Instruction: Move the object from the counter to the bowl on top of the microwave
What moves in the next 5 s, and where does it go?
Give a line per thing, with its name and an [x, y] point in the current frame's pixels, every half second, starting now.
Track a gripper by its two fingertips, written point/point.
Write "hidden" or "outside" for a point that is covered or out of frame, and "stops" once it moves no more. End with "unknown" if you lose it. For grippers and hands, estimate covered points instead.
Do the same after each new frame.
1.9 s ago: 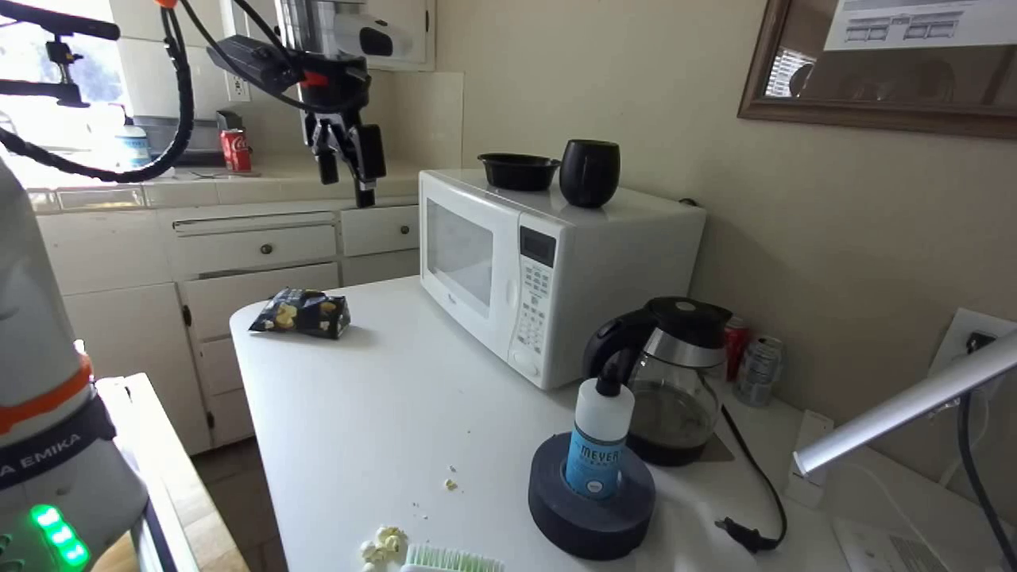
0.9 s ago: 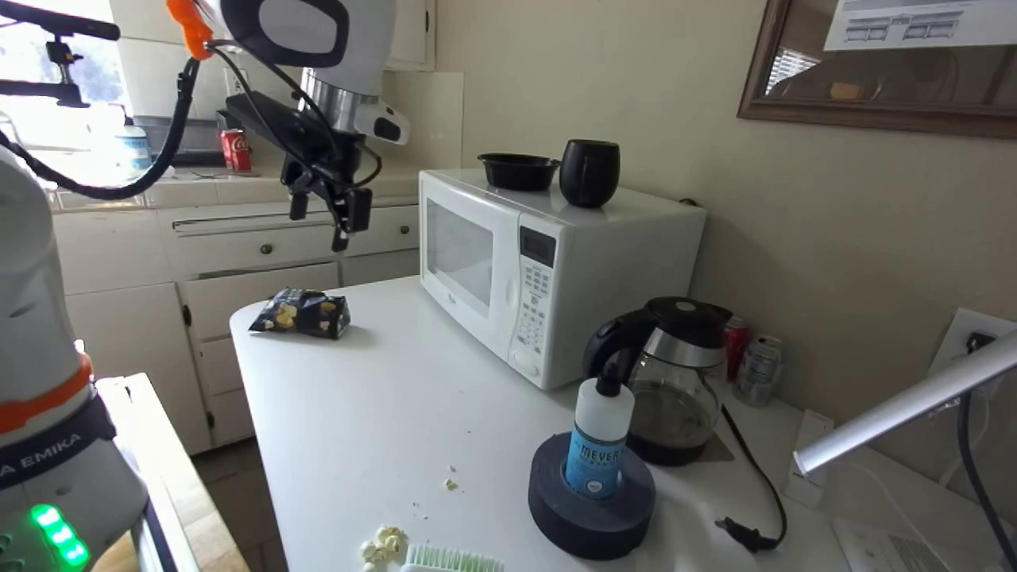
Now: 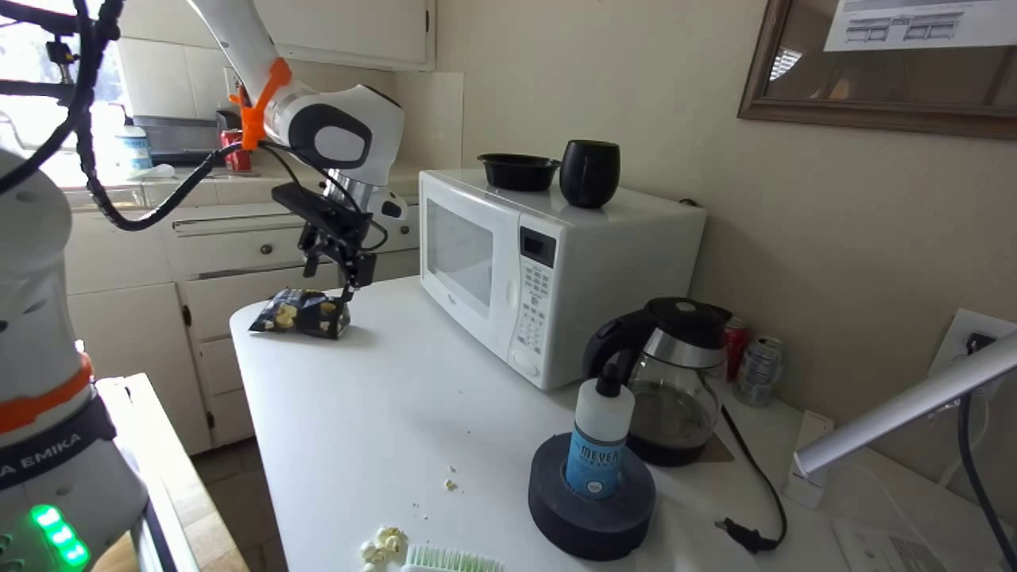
black snack bag: [302, 313] [302, 313] [302, 313] [302, 313] [302, 313] [302, 313] [302, 313] [303, 312] [311, 296] [322, 266] [337, 219]
gripper: [345, 300]/[310, 277] [351, 316]/[318, 293] [345, 306]/[310, 282] [344, 305]/[309, 279] [348, 307]/[311, 282] [349, 314]/[312, 289] [346, 315]/[314, 293] [332, 309]/[321, 301] [319, 289]/[319, 289] [323, 257]/[322, 256] [323, 188]/[322, 188]

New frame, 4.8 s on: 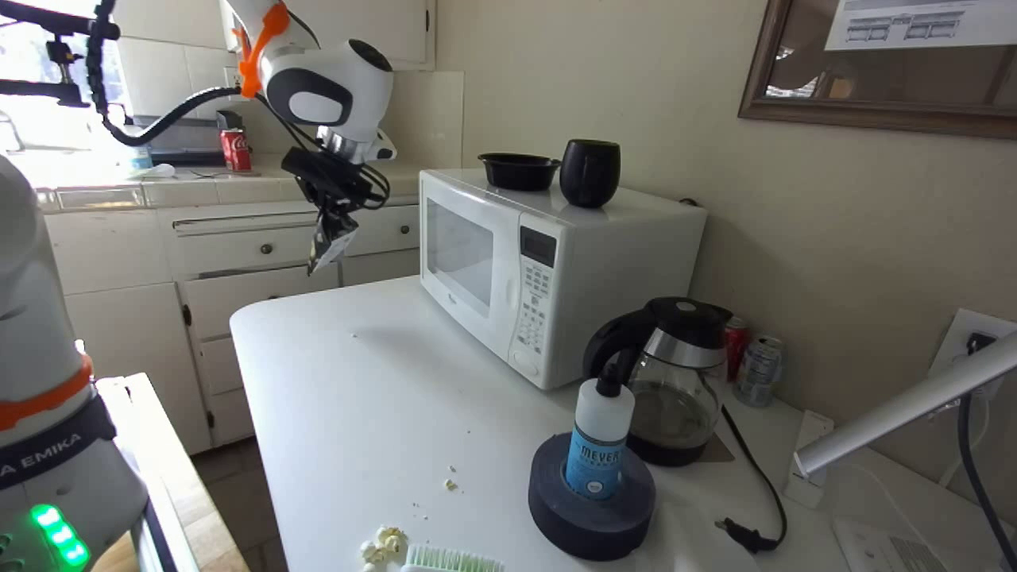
black snack bag: [331, 240] [346, 187] [362, 135] [419, 75] [491, 75] [500, 91] [509, 108] [514, 127] [509, 130] [507, 133] [511, 147]
gripper: [322, 223]/[322, 222] [340, 134]/[339, 133] [353, 110]/[352, 110] [403, 48]/[403, 47] [479, 50]/[478, 49] [496, 72]/[496, 71] [508, 80]/[507, 80] [514, 101]/[514, 101] [507, 108]/[507, 107] [507, 109]/[507, 108] [513, 134]/[513, 133]

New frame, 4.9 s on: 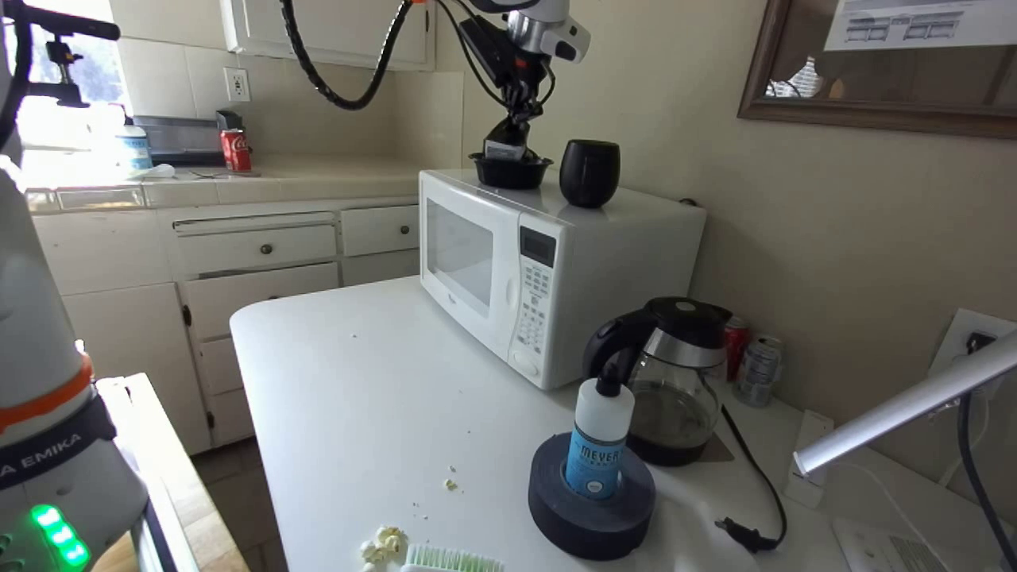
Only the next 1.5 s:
gripper: [512, 132]/[511, 131] [525, 141]/[520, 133] [539, 126]/[519, 104] [514, 95]/[484, 72]

